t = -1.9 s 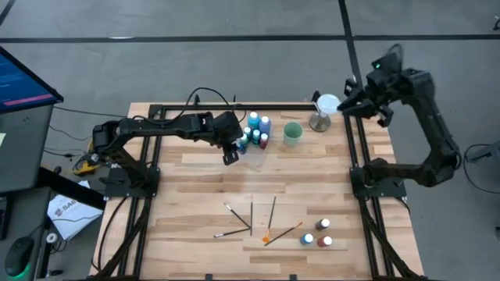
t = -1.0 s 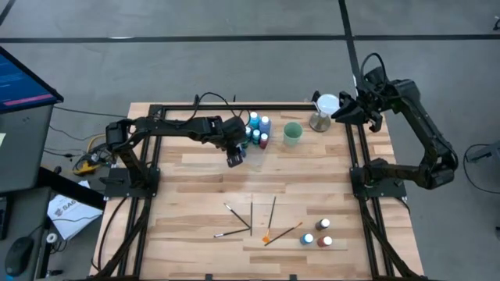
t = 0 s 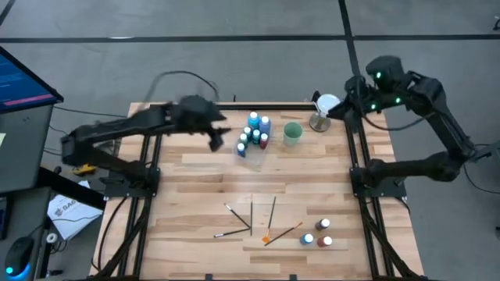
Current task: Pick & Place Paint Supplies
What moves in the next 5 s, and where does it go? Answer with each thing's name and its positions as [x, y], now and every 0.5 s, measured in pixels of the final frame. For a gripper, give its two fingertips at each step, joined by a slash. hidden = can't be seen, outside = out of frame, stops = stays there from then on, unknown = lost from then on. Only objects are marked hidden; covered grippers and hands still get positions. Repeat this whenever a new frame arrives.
robot's left gripper: [227, 121]/[232, 130] [177, 98]/[181, 106] [171, 105]/[173, 113] [175, 109]/[178, 117] [176, 110]/[178, 117] [183, 116]/[186, 123] [186, 127]/[189, 133] [190, 137]/[191, 142] [192, 139]/[193, 144] stops
robot's right gripper: [326, 116]/[328, 112] [327, 175]/[331, 171] [324, 226]/[329, 219] [322, 229]/[330, 217] [321, 226]/[329, 215] [323, 227]/[327, 219] [325, 224]/[327, 219] [325, 193]/[327, 188] [292, 159]/[294, 154] [260, 145]/[261, 140] [255, 145]/[256, 140]

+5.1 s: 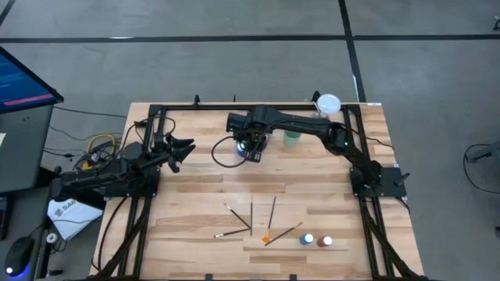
robot's right gripper: [255, 145]/[256, 140] [252, 141]/[254, 136] [248, 140]/[250, 134] [249, 139]/[251, 131] [270, 160]/[274, 151] [302, 223]/[308, 210] [306, 245]/[310, 231] [305, 244]/[309, 231] [306, 241]/[309, 230] [309, 229]/[311, 223] [290, 174]/[293, 169]

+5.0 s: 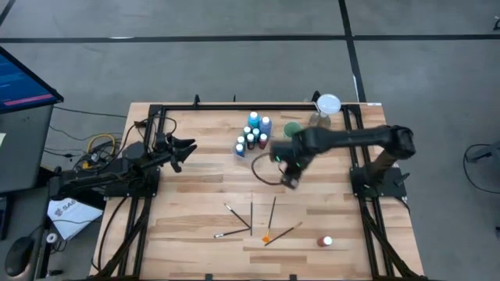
robot's right gripper: [290, 174]/[293, 169] [257, 145]/[260, 140] [256, 149]/[258, 144] [254, 149]/[256, 145] [255, 147]/[257, 141] [254, 145]/[257, 138] [258, 154]/[263, 145] [297, 217]/[307, 207] [321, 249]/[333, 238] stops

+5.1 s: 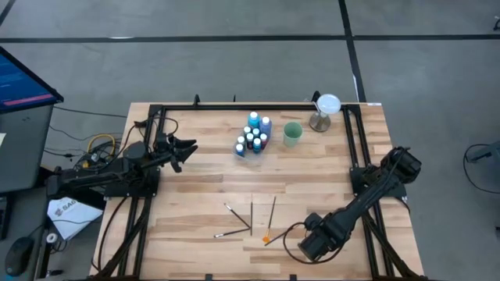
red paint bottle: hidden hidden hidden [270, 156] [258, 140] [254, 141] [253, 150] hidden hidden hidden hidden
robot's right gripper: [323, 247]/[330, 240] [319, 238]/[322, 233] [301, 198]/[304, 193] [275, 151]/[279, 149] [266, 141]/[271, 139] [262, 143]/[266, 141] [260, 153]/[264, 150] [257, 157]/[261, 153] [260, 156]/[264, 152] [258, 158]/[265, 152] [254, 157]/[259, 151]

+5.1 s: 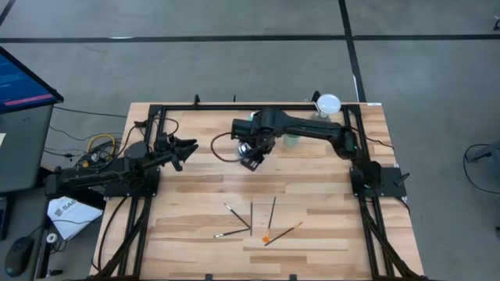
thin black paintbrush with orange tip: [284, 234] [284, 234] [284, 234] [284, 234] [284, 234] [283, 234] [283, 236] [283, 237] [283, 237] [287, 222] [292, 205]
robot's right gripper: [257, 159]/[261, 153] [255, 158]/[259, 153] [295, 166]/[299, 163] [301, 218]/[303, 208] [299, 234]/[298, 221] [300, 239]/[298, 227] [306, 238]/[302, 227] [305, 232]/[302, 221] [299, 226]/[297, 219] [299, 221]/[299, 221] [298, 214]/[298, 214]

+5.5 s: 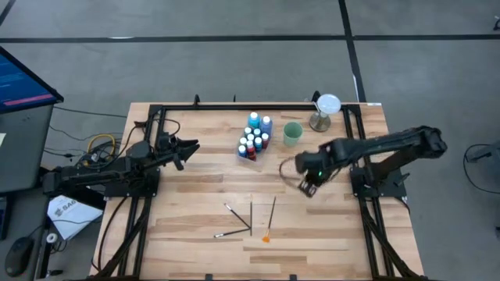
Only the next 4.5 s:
thin black paintbrush with orange tip: [297, 187] [298, 166] [303, 150] [306, 140] [305, 139] [303, 137] [300, 135] [298, 132] [295, 130] hidden
robot's right gripper: [309, 182]/[309, 182] [318, 180]/[318, 180] [316, 159]/[316, 159] [314, 147]/[314, 147] [309, 140]/[309, 140] [309, 143]/[309, 143] [307, 141]/[307, 141] [305, 138]/[306, 139] [292, 130]/[294, 132] [280, 170]/[282, 169]

